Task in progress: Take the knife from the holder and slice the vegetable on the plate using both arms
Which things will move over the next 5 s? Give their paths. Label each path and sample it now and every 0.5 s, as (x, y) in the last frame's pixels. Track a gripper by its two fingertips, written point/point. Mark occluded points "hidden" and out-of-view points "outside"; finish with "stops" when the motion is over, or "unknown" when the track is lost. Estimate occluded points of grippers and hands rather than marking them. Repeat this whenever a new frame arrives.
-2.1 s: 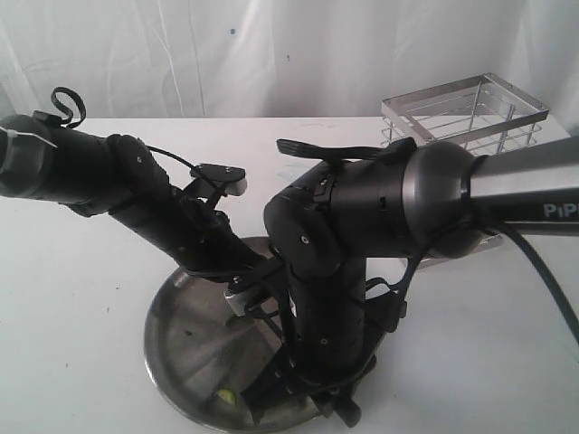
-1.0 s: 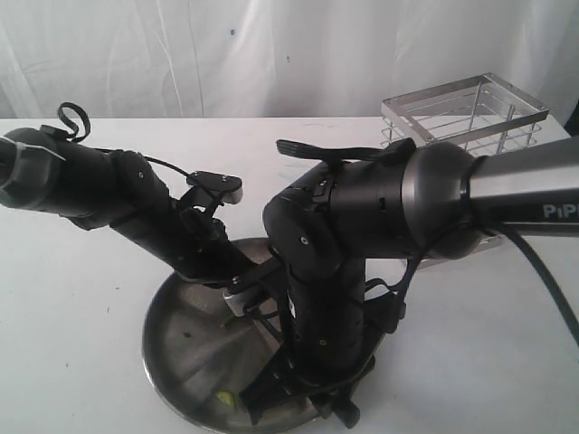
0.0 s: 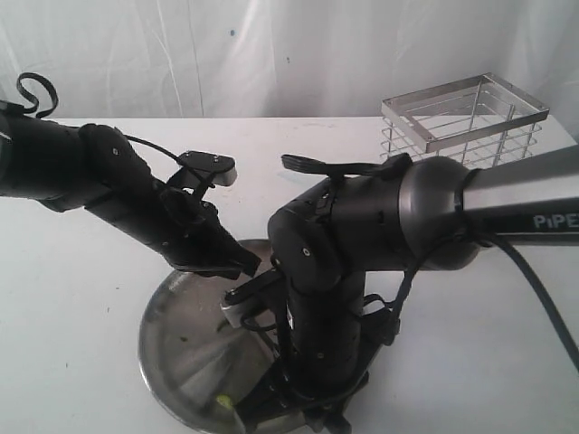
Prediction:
black knife: (289, 358) (287, 342) (287, 337) (295, 341) (300, 350) (295, 354) (294, 358) (293, 362) (304, 366) (317, 371) (318, 369)
green vegetable piece with stem: (235, 316) (233, 297) (233, 288) (242, 292) (247, 303) (240, 308) (238, 313) (238, 321) (245, 324) (253, 328) (254, 329)
thick green vegetable slice: hidden hidden hidden (249, 286) (253, 297) (246, 303) (245, 307) (245, 314) (252, 317) (260, 321) (264, 323)
robot's left gripper: (241, 272)/(243, 272) (210, 266)/(213, 266) (205, 272)/(208, 273) (213, 266)/(216, 267) (220, 276)/(223, 276) (232, 294)/(235, 294) (232, 290)/(234, 290) (234, 292)/(236, 293) (234, 301)/(237, 301) (239, 311)/(241, 311) (243, 332)/(246, 332)
robot's right gripper: (314, 430)/(330, 418) (317, 418)/(333, 405) (326, 393)/(342, 382) (332, 418)/(347, 408) (332, 421)/(346, 409) (333, 422)/(347, 409) (334, 422)/(348, 409) outside/(351, 422) (337, 432)/(350, 421) (354, 432)/(366, 418) outside

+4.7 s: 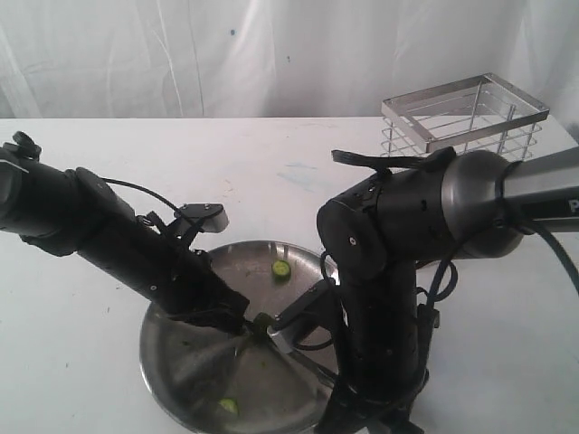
black knife: (322, 373) (315, 367) (291, 380) (296, 372) (304, 304) (302, 278) (297, 267) (300, 264) (321, 292) (309, 303) (301, 309)
green vegetable piece with stem: (256, 329) (253, 329) (228, 344) (232, 339) (235, 265) (233, 243) (231, 236) (235, 239) (252, 268) (235, 280) (225, 287)
robot's left gripper: (242, 329)/(244, 329) (245, 299)/(247, 299) (244, 262)/(247, 262) (241, 265)/(244, 266) (227, 210)/(230, 211) (139, 252)/(142, 253) (154, 222)/(157, 223) (157, 218)/(161, 219) (159, 217)/(162, 218) (229, 233)/(232, 234) (248, 233)/(251, 233)
robot's right gripper: outside/(395, 432) outside/(399, 432) outside outside (365, 381)/(375, 365) (384, 313)/(396, 297) (388, 329)/(397, 310) (383, 311)/(392, 292) (410, 316)/(416, 297) (379, 363)/(386, 343) (380, 363)/(387, 343)

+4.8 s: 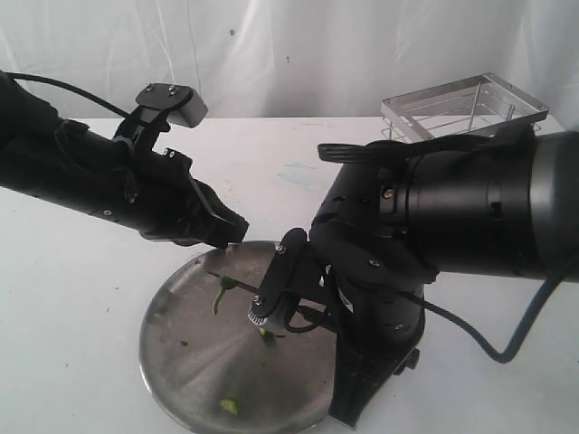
black knife: (301, 309) (301, 309) (301, 309) (301, 309) (301, 309) (307, 287) (288, 291) (284, 305) (286, 315) stops
green vegetable piece with stem: (224, 287) (226, 287) (228, 288) (229, 288) (232, 322) stops
robot's left gripper: (245, 230)/(247, 231) (251, 256)/(253, 257) (248, 254)/(251, 255) (247, 264)/(250, 265) (250, 277)/(253, 278) (209, 196)/(211, 197) (23, 264)/(26, 263) (48, 246)/(51, 245) (49, 246)/(53, 245) (27, 346)/(31, 345) outside
robot's right gripper: (379, 363)/(386, 344) (385, 363)/(392, 343) (384, 362)/(391, 343) (384, 361)/(391, 342) (384, 361)/(391, 342) (367, 350)/(377, 333) (297, 347)/(312, 343) (297, 365)/(313, 360) (286, 343)/(312, 335) (440, 144)/(440, 144) outside

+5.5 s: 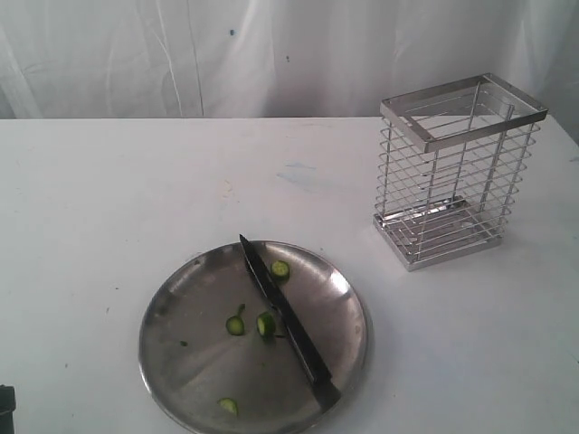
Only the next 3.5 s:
robot's left gripper: (15, 400)/(18, 399) (15, 401)/(19, 400) (15, 399)/(18, 398) outside outside outside stops

